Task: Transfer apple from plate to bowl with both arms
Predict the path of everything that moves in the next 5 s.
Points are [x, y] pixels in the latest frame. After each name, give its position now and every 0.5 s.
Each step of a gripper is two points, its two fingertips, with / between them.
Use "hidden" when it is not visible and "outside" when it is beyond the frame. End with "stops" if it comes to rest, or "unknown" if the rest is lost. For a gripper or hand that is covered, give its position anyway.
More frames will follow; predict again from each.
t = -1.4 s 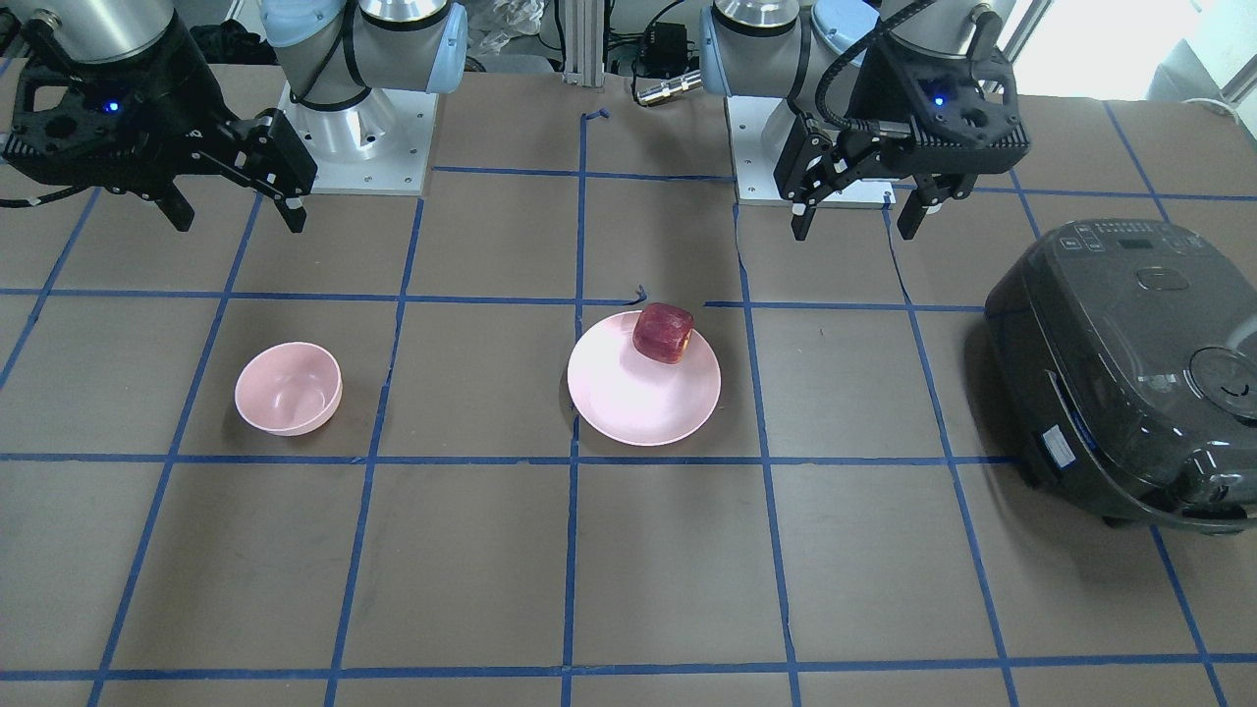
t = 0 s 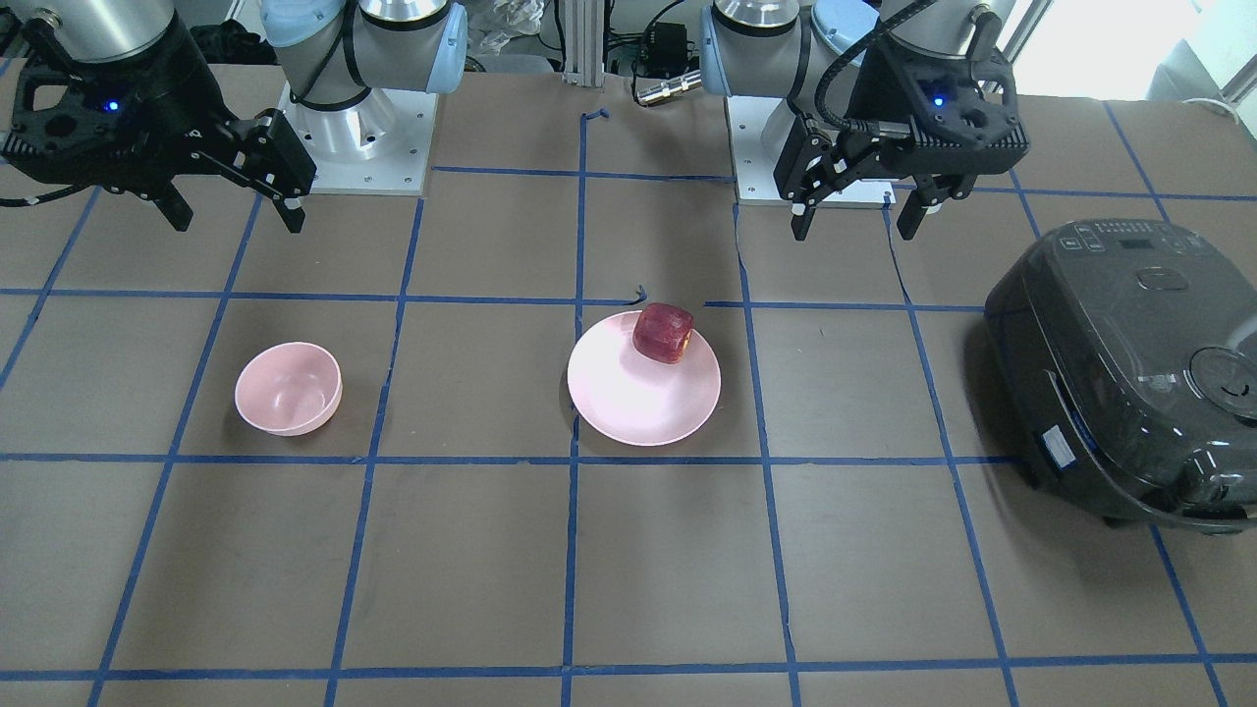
red apple: [664, 332] [664, 332] [664, 332] [664, 332] [664, 332] [664, 332] [664, 332] [663, 333] [660, 336] [655, 351] [656, 359]
robot's left gripper: [899, 233]/[803, 235] [901, 231]/[804, 234] [906, 229]/[808, 231] [895, 231]/[799, 234] [830, 230]/[737, 226] [719, 245]/[642, 230] [694, 293]/[630, 274] [693, 332]/[632, 313] [687, 351]/[632, 334] [682, 365]/[632, 350] [686, 377]/[628, 373]
robot's right gripper: [296, 227]/[194, 225] [292, 227]/[188, 225] [293, 227]/[190, 225] [295, 226]/[192, 224] [291, 229]/[187, 227] [247, 283]/[151, 279] [217, 362]/[136, 361] [258, 392]/[186, 390] [286, 390]/[222, 389] [270, 387]/[255, 387] [257, 388]/[254, 388]

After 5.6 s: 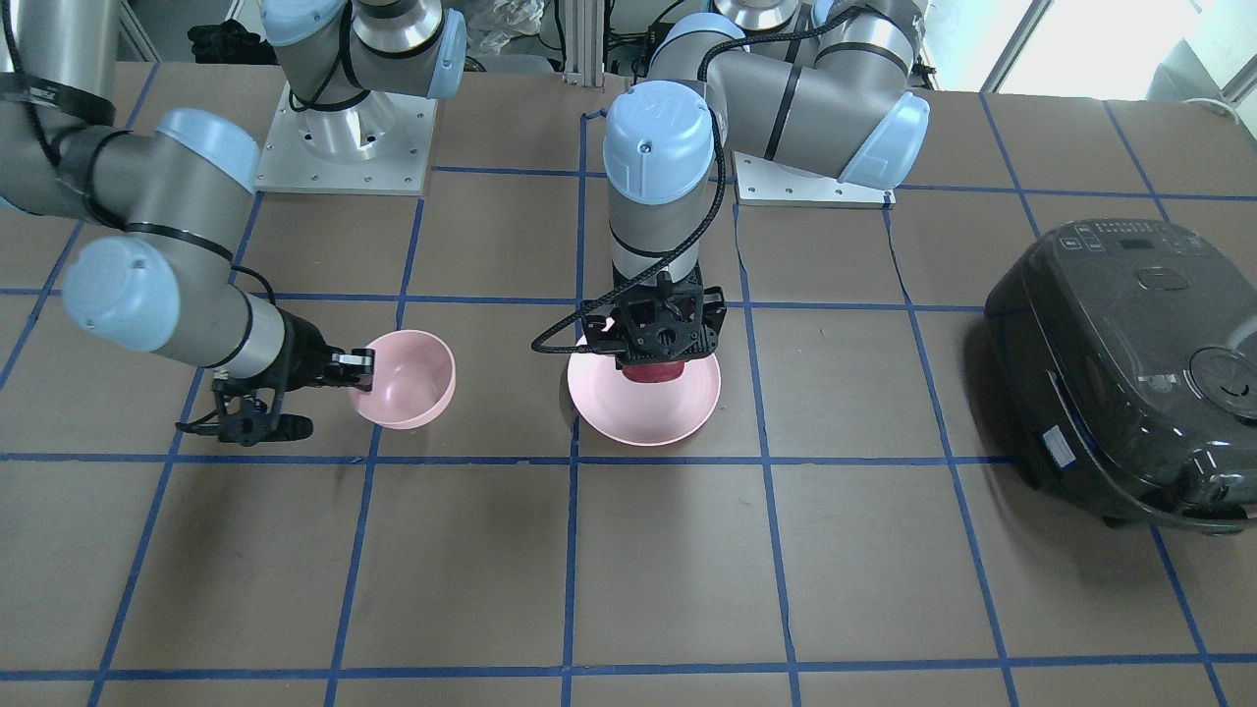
red apple: [652, 353] [640, 351] [609, 348] [539, 351] [469, 353] [465, 363] stops
small pink bowl: [403, 377] [437, 374] [471, 371] stops
robot's left gripper: [683, 358]/[624, 365] [674, 354]/[616, 363] [647, 345]/[590, 356] [580, 339]/[524, 350] [503, 355]/[448, 367] [494, 365]/[440, 377] [499, 365]/[441, 377] [515, 361]/[439, 370] [567, 285]/[481, 281] [709, 225]/[614, 214] [870, 248]/[772, 243]
robot's right gripper: [363, 382]/[360, 382] [433, 370]/[430, 370] [448, 372]/[413, 370] [342, 390]/[268, 380] [238, 367]/[156, 352] [223, 354]/[141, 338] [219, 351]/[136, 335] [210, 347]/[124, 330] [260, 308]/[170, 292] [330, 267]/[235, 252] [334, 259]/[239, 244]

